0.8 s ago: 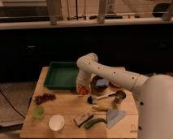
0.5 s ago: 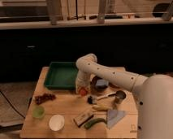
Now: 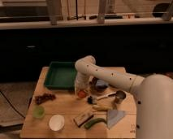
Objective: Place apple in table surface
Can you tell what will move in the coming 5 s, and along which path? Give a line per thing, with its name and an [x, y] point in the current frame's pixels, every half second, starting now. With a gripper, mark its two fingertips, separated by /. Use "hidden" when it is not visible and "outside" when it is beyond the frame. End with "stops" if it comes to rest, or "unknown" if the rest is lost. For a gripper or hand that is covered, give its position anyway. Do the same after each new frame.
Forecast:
red apple: [82, 93] [82, 96] [81, 98] [81, 100] [80, 102] [81, 105] [81, 107] stops
robot's right gripper: [79, 97]/[78, 97] [79, 99]/[78, 99] [81, 102]/[77, 102] [86, 104]/[72, 104] [88, 103]/[70, 104] [88, 103]/[71, 103] [90, 101]/[72, 101] stops

